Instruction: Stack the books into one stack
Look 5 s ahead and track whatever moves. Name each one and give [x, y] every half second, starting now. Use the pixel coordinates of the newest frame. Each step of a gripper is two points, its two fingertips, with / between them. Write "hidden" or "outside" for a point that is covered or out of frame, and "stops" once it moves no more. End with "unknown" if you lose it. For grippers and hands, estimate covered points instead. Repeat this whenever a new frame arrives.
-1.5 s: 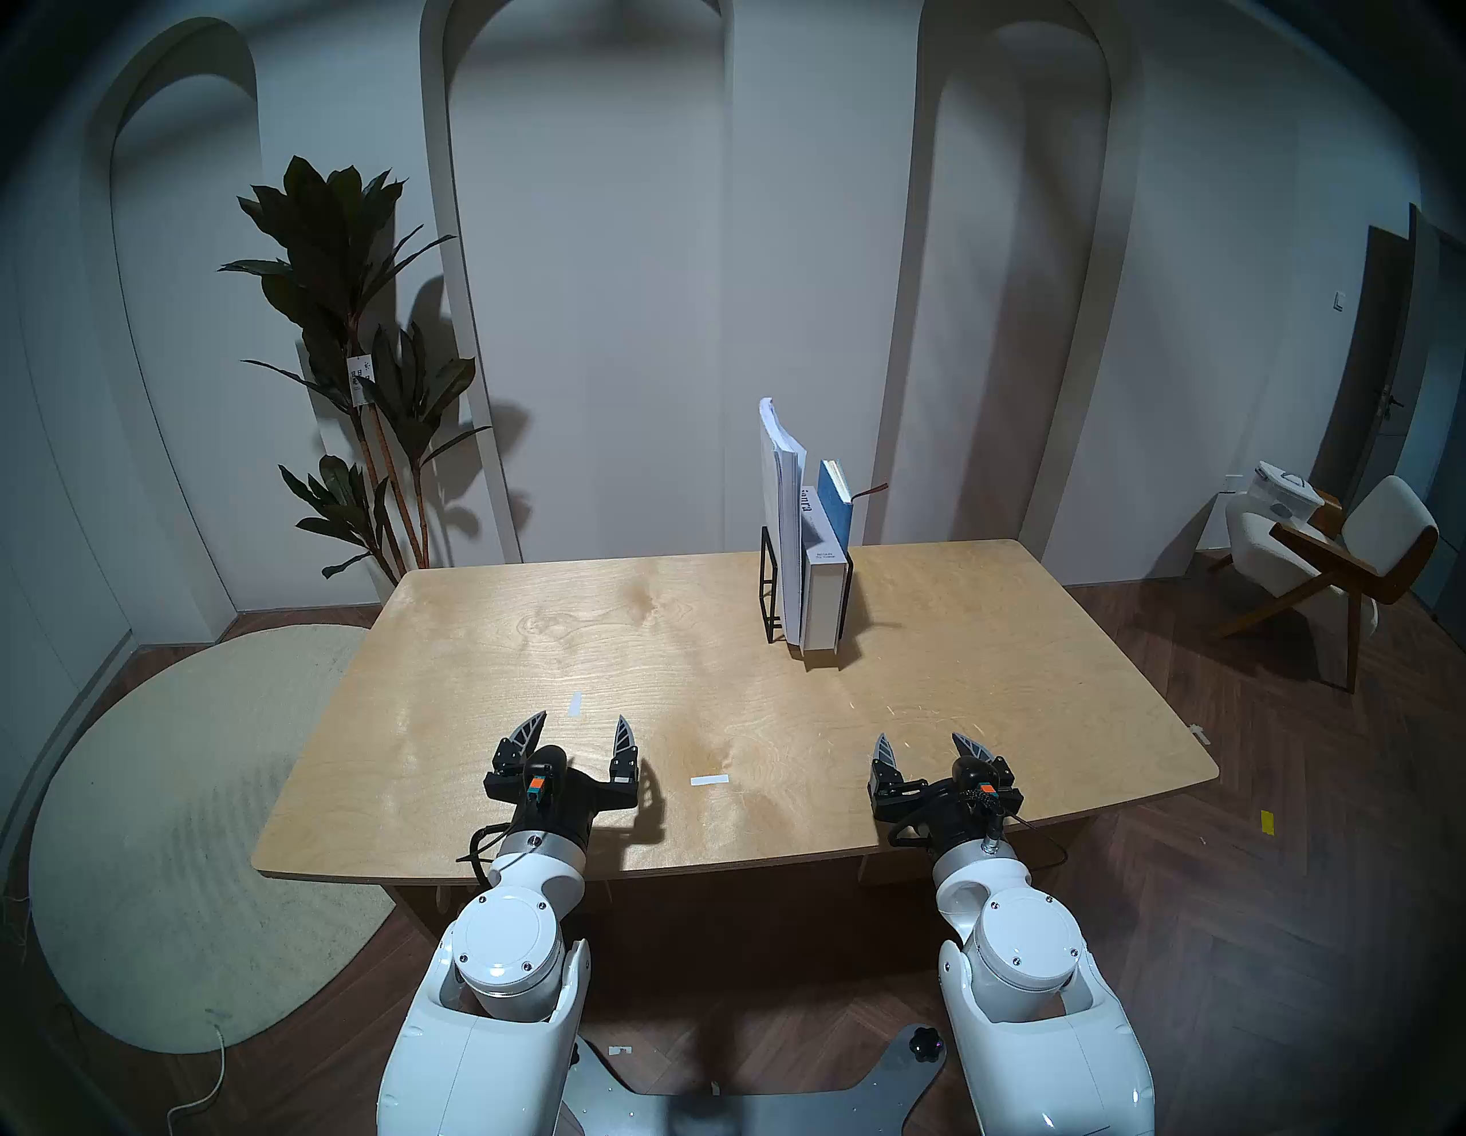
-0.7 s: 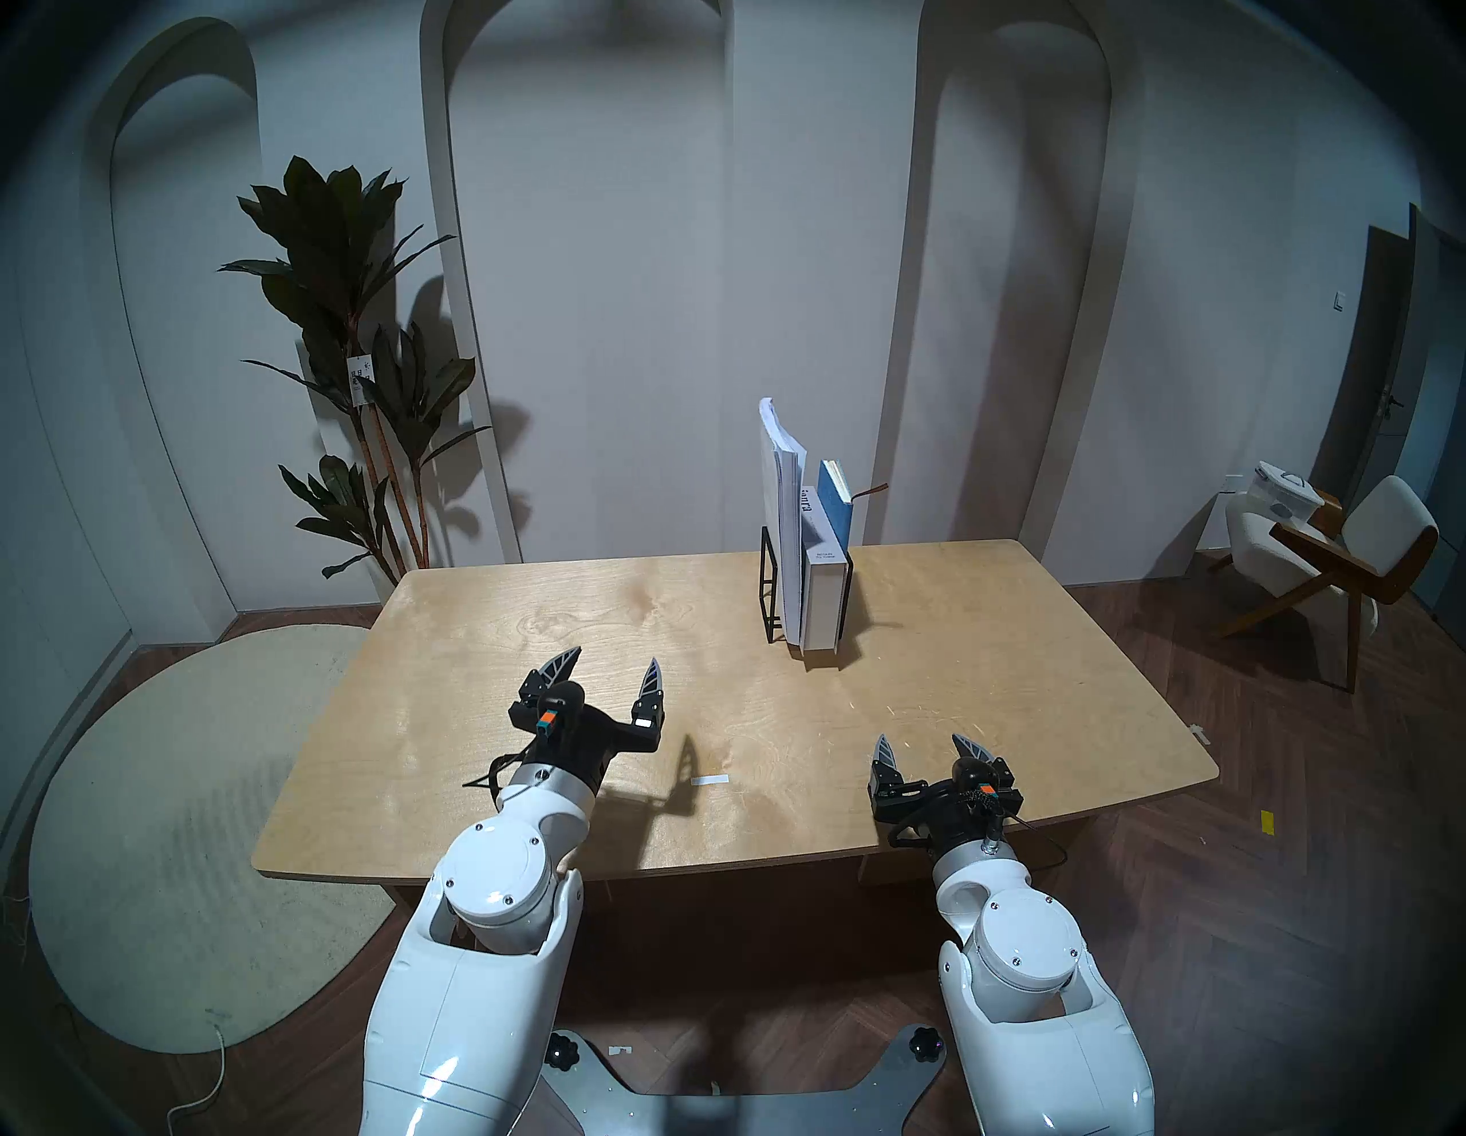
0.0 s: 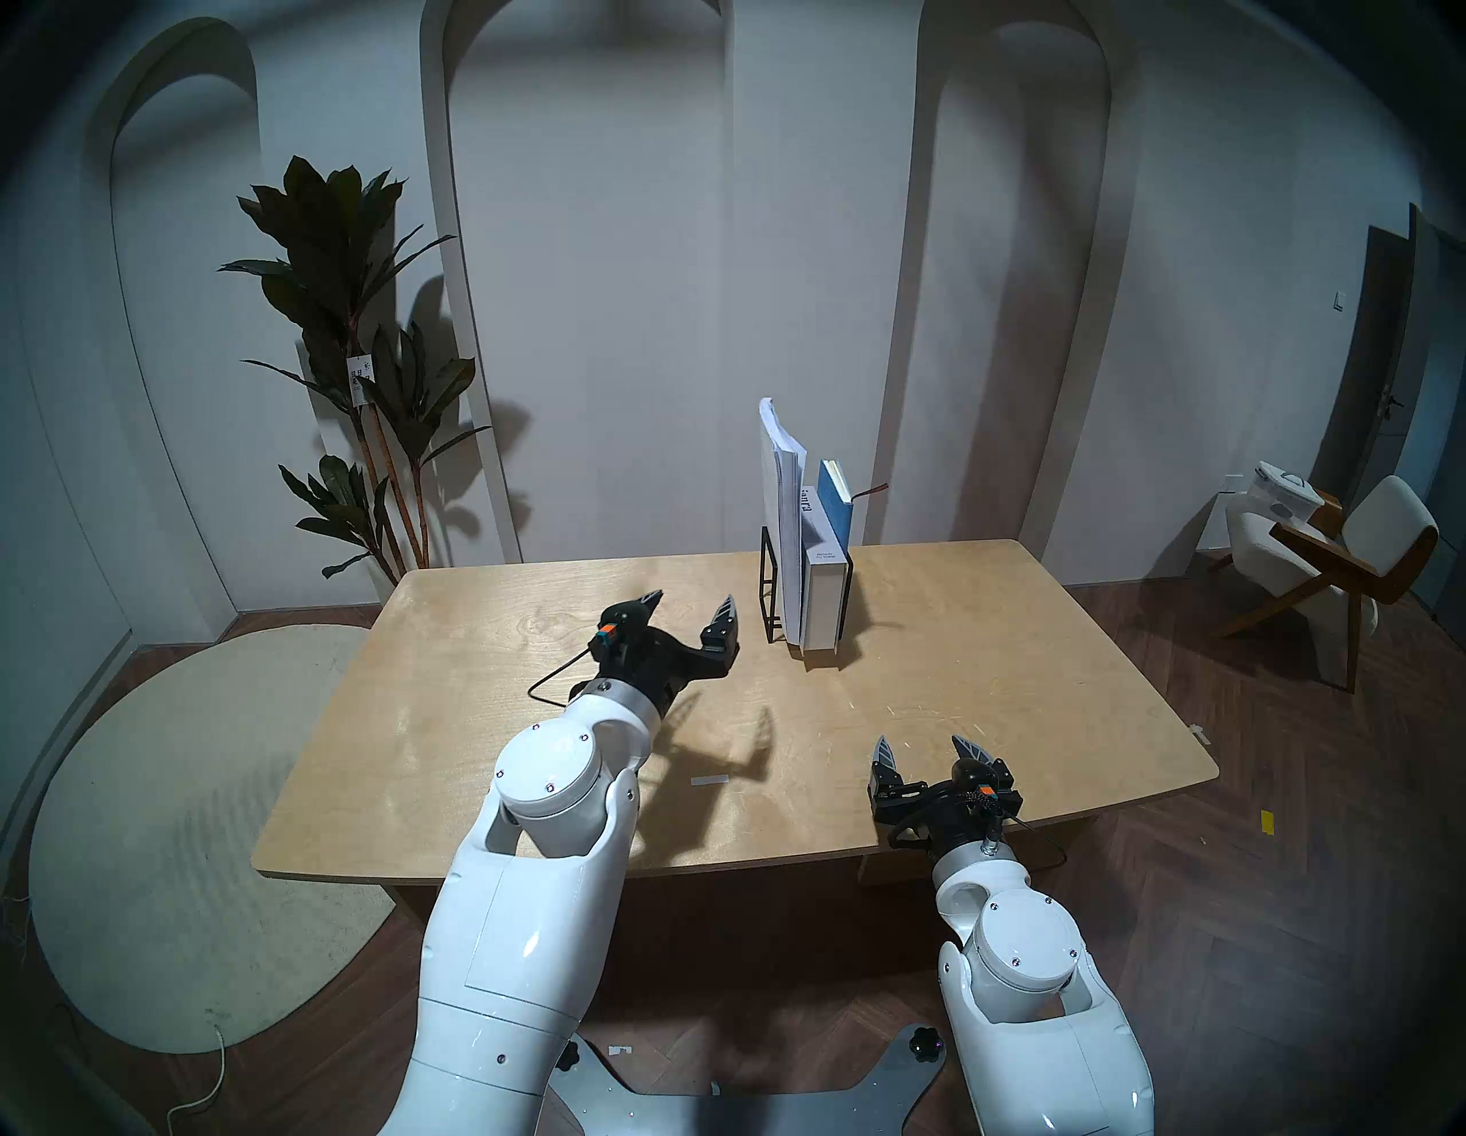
large white paper book: [783, 518] [783, 518] [783, 518] [783, 518] [783, 518] [783, 518] [786, 514] [792, 507] [765, 434] [731, 344] [696, 254]
robot's left gripper: [646, 600]/[711, 604] [710, 589]/[772, 590] [731, 546]/[796, 545] [753, 523]/[817, 524] [780, 523]/[842, 526] [736, 502]/[797, 505] [744, 493]/[804, 495] [785, 485]/[792, 486] [778, 435]/[786, 436] [738, 347]/[747, 347] [673, 259]/[683, 261]

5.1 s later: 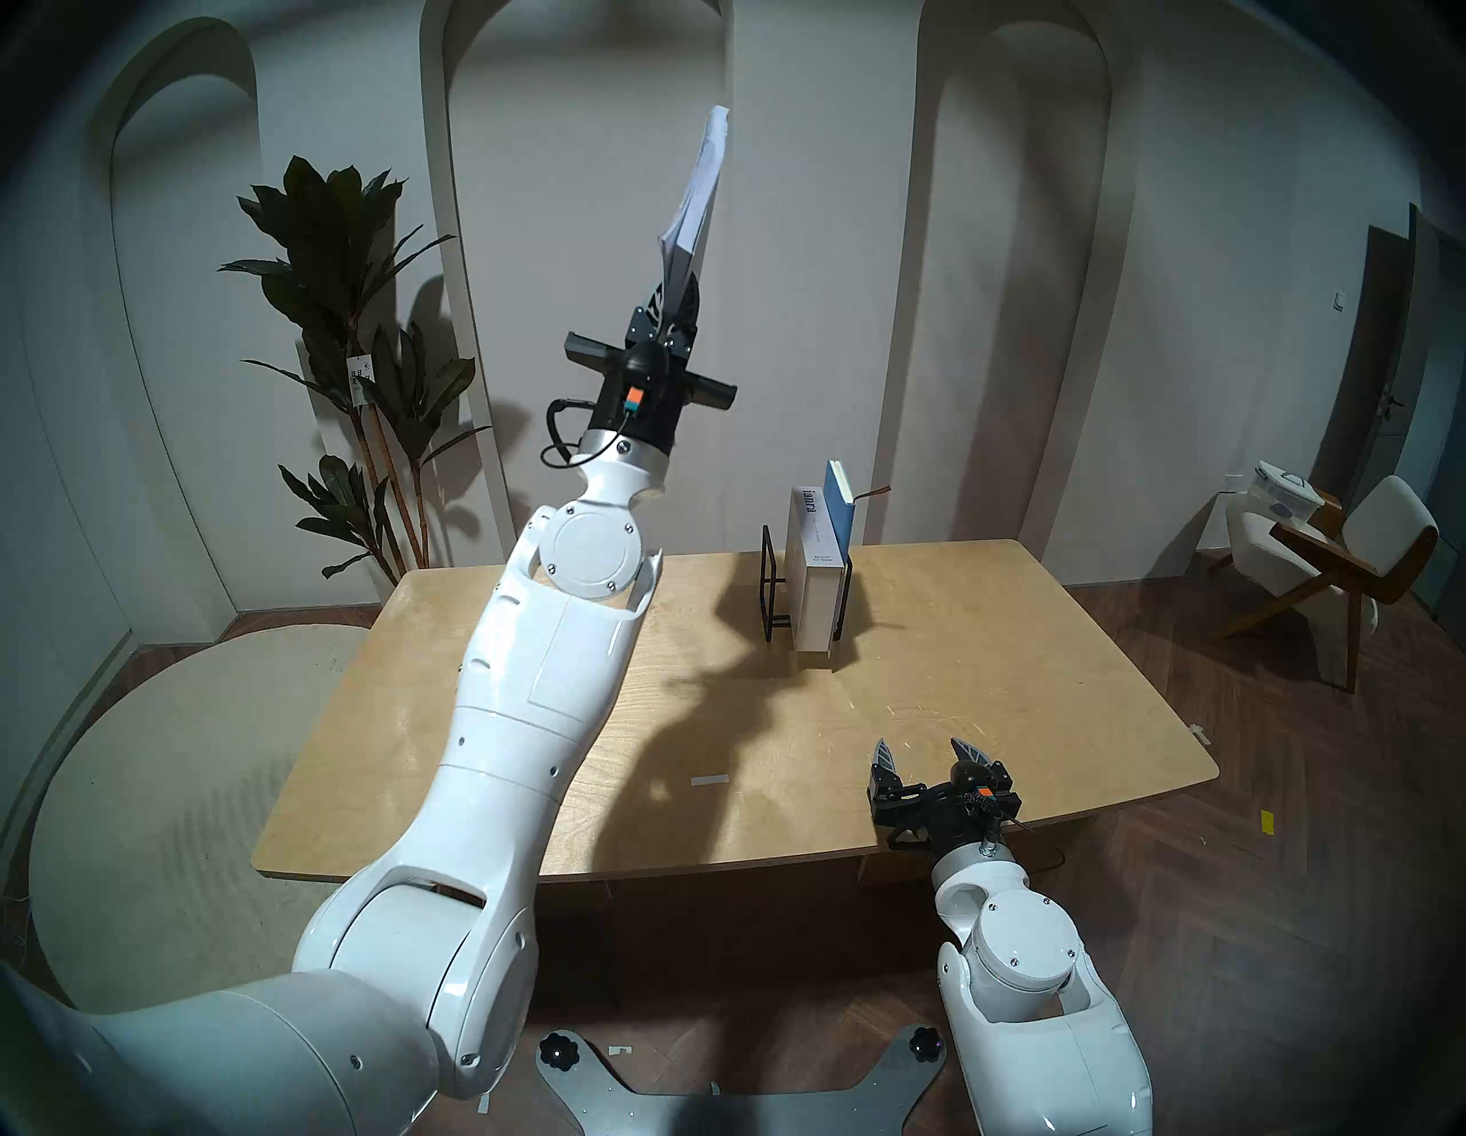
large white paper book: [689, 236] [656, 384] [622, 532] [602, 656] [636, 680] [670, 680] stops
robot's left gripper: [670, 263]/[680, 266] [645, 408]/[651, 414] [592, 527]/[594, 534] [612, 673]/[611, 678] [651, 719]/[647, 722] [680, 719]/[675, 720] [677, 720]/[642, 717] [653, 723]/[616, 696] [639, 657]/[610, 626] [589, 503]/[574, 514] [509, 468]/[525, 506]

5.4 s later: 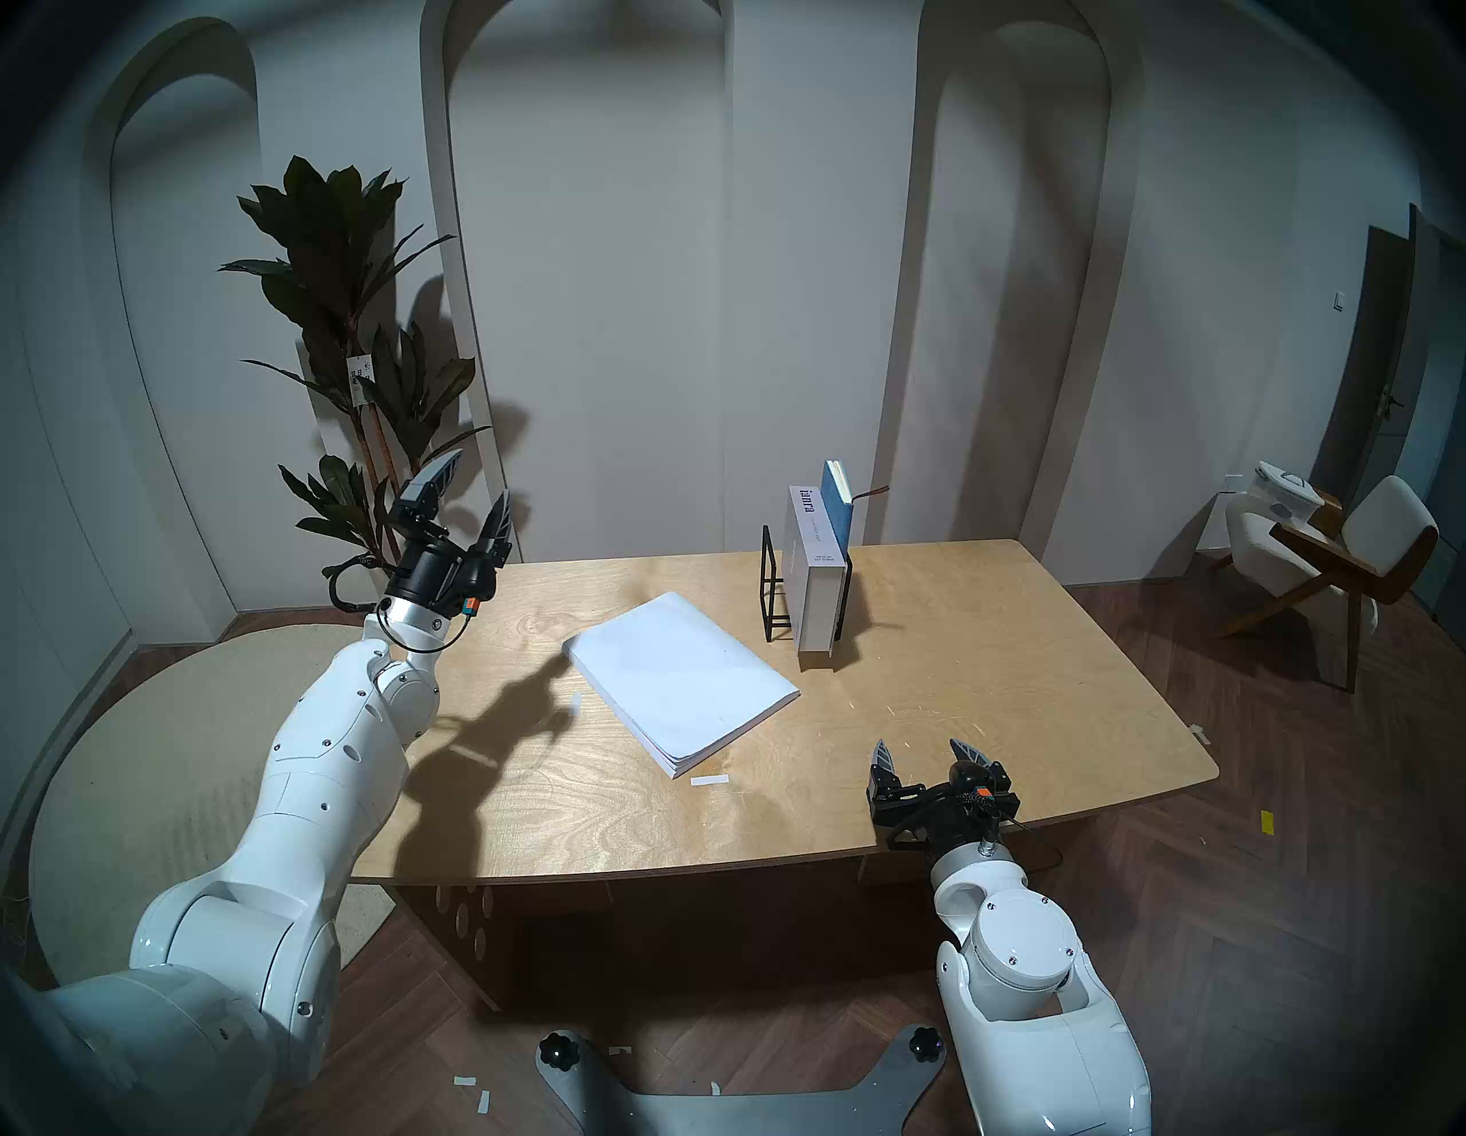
robot's left gripper: [454, 454]/[496, 494] [415, 454]/[476, 482] [412, 457]/[475, 481] [415, 459]/[479, 482] [417, 463]/[480, 486] [418, 469]/[482, 493] stops
robot's right gripper: [941, 738]/[875, 740] [920, 714]/[854, 725] [905, 676]/[840, 691] [887, 653]/[823, 664] [857, 630]/[794, 640] [849, 609]/[787, 614] [848, 601]/[787, 605] [843, 590]/[781, 594] [835, 588]/[776, 592] [833, 590]/[776, 598] [827, 600]/[771, 613]

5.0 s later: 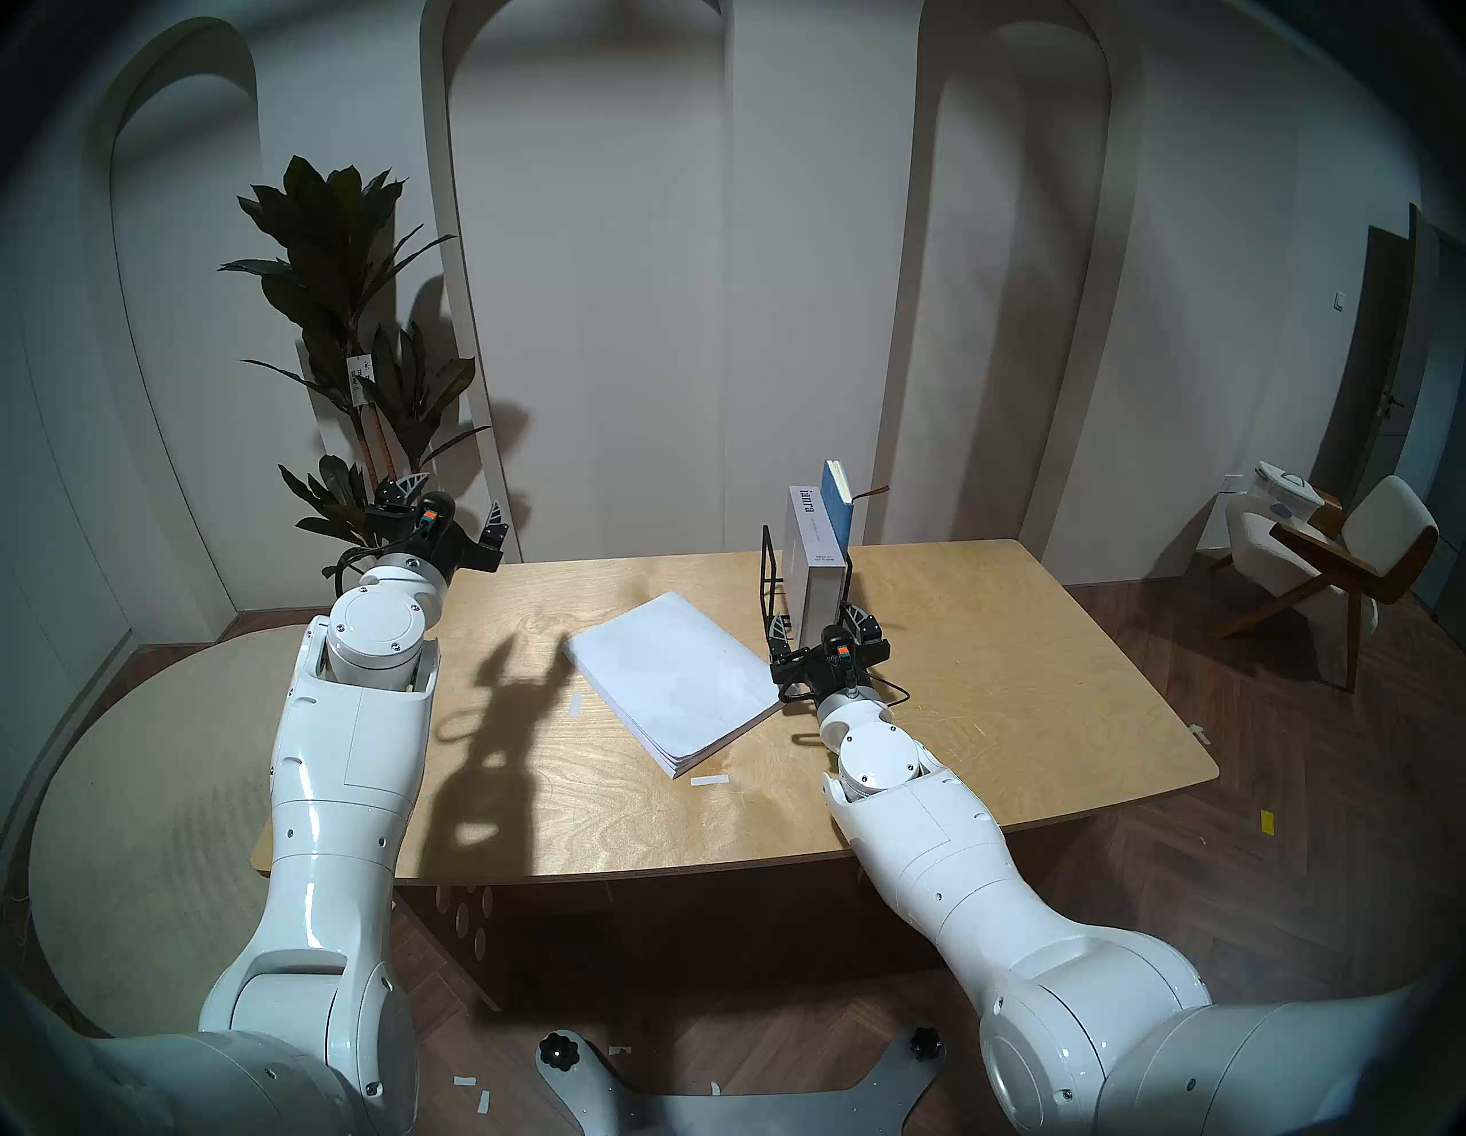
thick grey book: [813, 573] [823, 571] [830, 563] [829, 534] [825, 494] [794, 471] [732, 487] [717, 536] [719, 570] [703, 628] [703, 664]
blue notebook: [834, 545] [847, 545] [855, 545] hidden hidden hidden [806, 559] stops
robot's right gripper: [827, 600]/[771, 613] [819, 604]/[793, 609] [826, 601]/[802, 604] [831, 575]/[806, 578] [822, 545]/[795, 548] [799, 523]/[771, 530] [754, 538]/[728, 553] [749, 580]/[728, 600] [752, 607]/[736, 630] [737, 652]/[726, 677] [736, 689]/[728, 714]

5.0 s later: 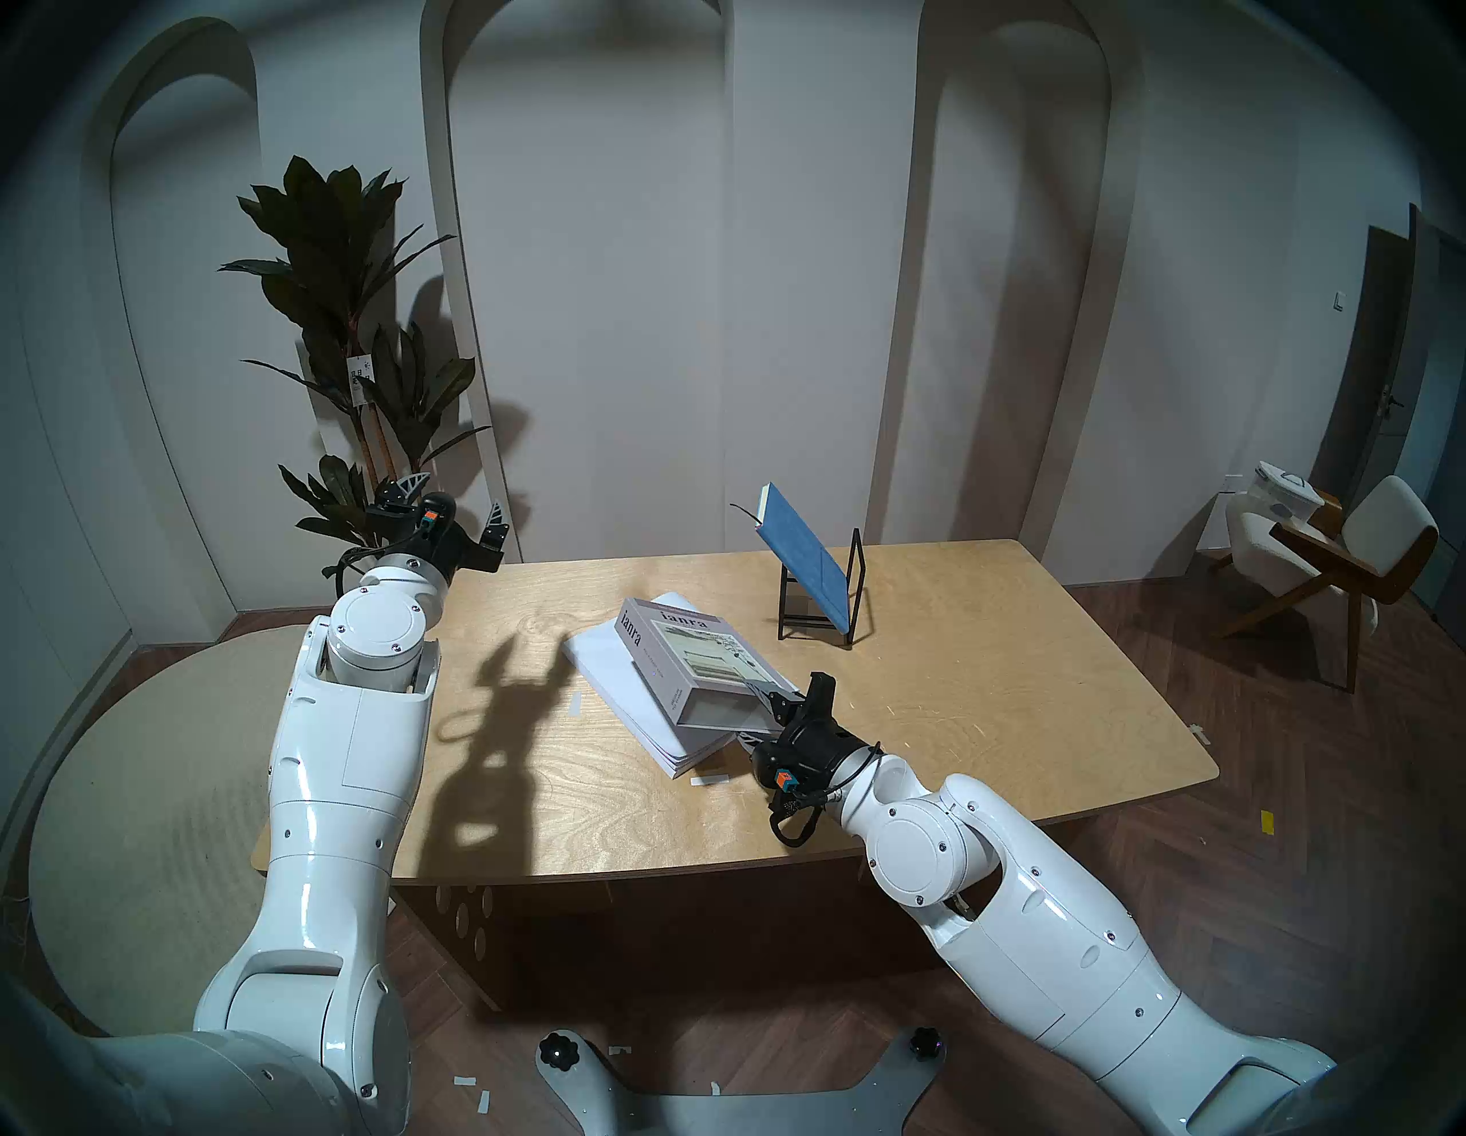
robot's right gripper: [736, 689]/[728, 714] [740, 690]/[733, 714] [717, 689]/[711, 713] [733, 669]/[727, 693] [730, 663]/[726, 686] [740, 641]/[726, 702] [745, 648]/[724, 709] [758, 596]/[719, 644] [868, 514]/[811, 550] [999, 479]/[927, 495] [1105, 554]/[1033, 559]

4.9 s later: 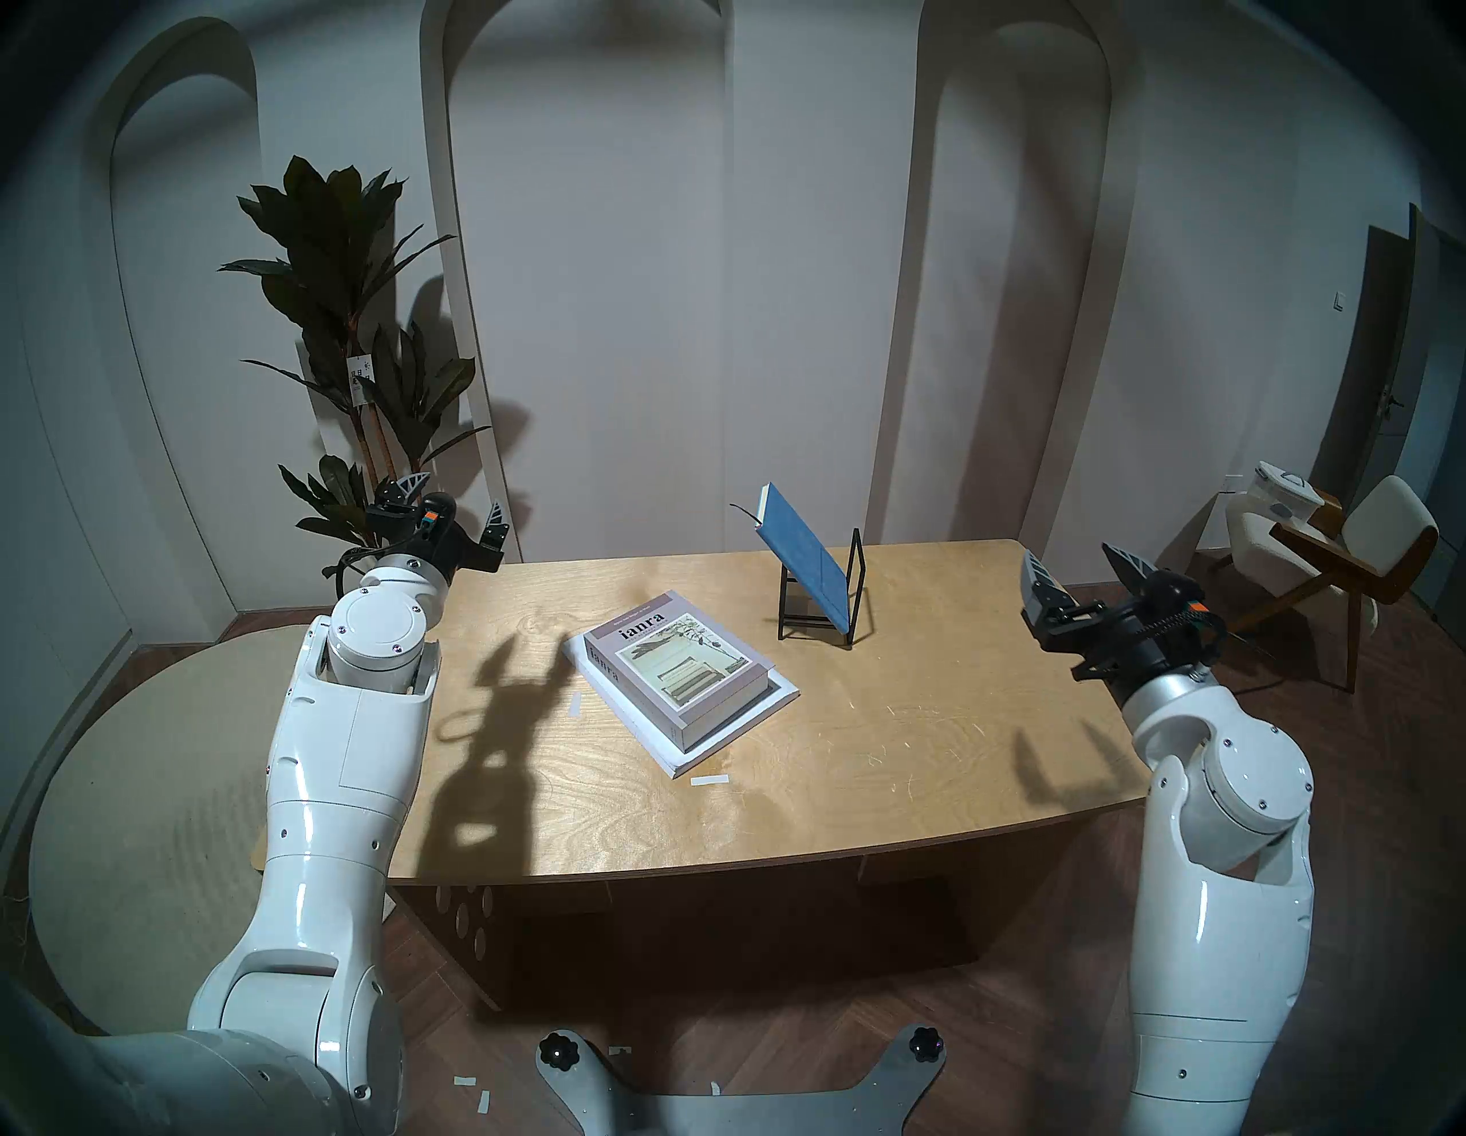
robot's left gripper: [419, 477]/[482, 502] [419, 477]/[483, 502] [420, 477]/[483, 502] [478, 422]/[530, 472] [576, 432]/[592, 491] [664, 506]/[646, 545] [714, 529]/[688, 564] [752, 535]/[721, 572] [793, 561]/[757, 595] [807, 558]/[770, 593] [806, 551]/[769, 588]
robot's right gripper: [1082, 536]/[1010, 544] [1090, 581]/[1025, 591] [1092, 552]/[1028, 567] [1091, 565]/[1031, 578] [1095, 577]/[1036, 589] [1077, 583]/[1020, 597] stops

